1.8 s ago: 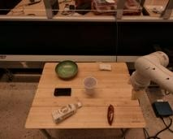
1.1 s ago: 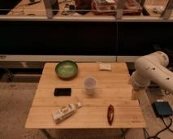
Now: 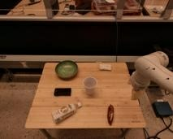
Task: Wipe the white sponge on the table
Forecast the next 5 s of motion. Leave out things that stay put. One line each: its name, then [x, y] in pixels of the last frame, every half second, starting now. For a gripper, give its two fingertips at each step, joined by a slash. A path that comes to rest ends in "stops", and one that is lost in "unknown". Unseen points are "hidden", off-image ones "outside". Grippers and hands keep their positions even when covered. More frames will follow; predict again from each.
robot's right gripper: [134, 99]/[129, 83] [133, 96]/[129, 80] [126, 81]/[125, 67] [120, 74]/[119, 61] [118, 74]/[118, 62] [118, 74]/[117, 61] [114, 70]/[114, 58] [112, 70]/[113, 58] [110, 70]/[111, 59] [109, 70]/[110, 59] [108, 71]/[109, 60]

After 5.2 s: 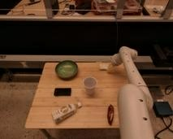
white sponge: [105, 67] [105, 67] [105, 66] [107, 67] [111, 70] [113, 72] [113, 73] [113, 75] [114, 78] [118, 80] [120, 78]
robot's right gripper: [108, 71]/[108, 60] [107, 72]/[108, 61] [107, 70]/[107, 65] [109, 71]/[109, 65] [114, 70]/[114, 69] [117, 76]/[117, 75] [117, 76]/[117, 75] [116, 80]/[116, 79] [118, 86]/[117, 85] [124, 84]/[123, 83] [124, 81]/[124, 80]

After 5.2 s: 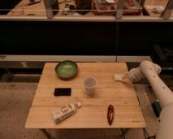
white sponge: [120, 77] [112, 77] [107, 82] [113, 86] [120, 86] [118, 81] [111, 80] [108, 85] [114, 88] [118, 86] [118, 80]
robot's right gripper: [123, 80]/[123, 79] [115, 80]/[115, 79] [109, 88]/[109, 87] [118, 92]/[118, 91] [127, 87]/[127, 86] [123, 82]/[123, 81] [115, 82]/[115, 81] [111, 88]/[111, 87] [120, 91]/[119, 90] [126, 87]/[126, 86] [124, 81]/[124, 80]

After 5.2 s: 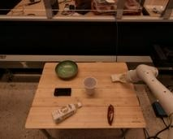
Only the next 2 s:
white sponge: [117, 78] [109, 80] [106, 86] [115, 90] [122, 87]
robot's right gripper: [121, 80]/[121, 79] [112, 83]/[112, 82] [111, 87]/[111, 87] [120, 92]/[120, 90] [127, 89]/[127, 88]

